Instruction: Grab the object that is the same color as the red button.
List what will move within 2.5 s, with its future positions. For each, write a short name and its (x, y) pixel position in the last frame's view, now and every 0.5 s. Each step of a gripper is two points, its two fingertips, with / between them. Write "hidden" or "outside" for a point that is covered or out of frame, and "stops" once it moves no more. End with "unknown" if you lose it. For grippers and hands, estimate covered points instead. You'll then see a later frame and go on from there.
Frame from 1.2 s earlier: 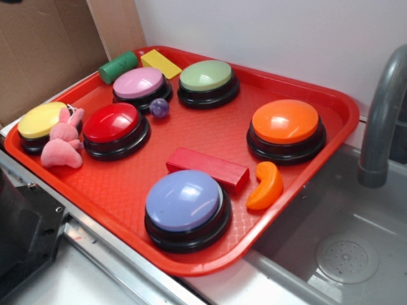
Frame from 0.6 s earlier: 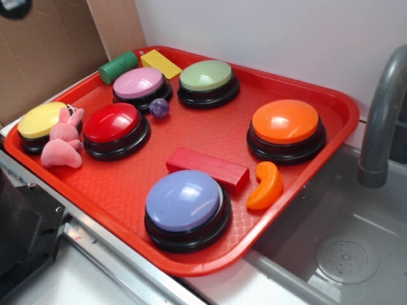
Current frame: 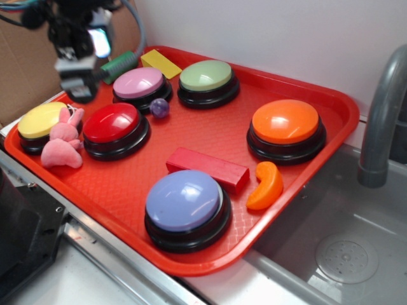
red rectangular block: (207, 170) (208, 170) (209, 170) (210, 170) (201, 160) (159, 116)
robot's right gripper: (108, 59)/(101, 93) (166, 106)/(139, 140) (198, 139)/(168, 171) (203, 156)/(180, 182) (193, 153)/(174, 177) (151, 99)/(148, 118)

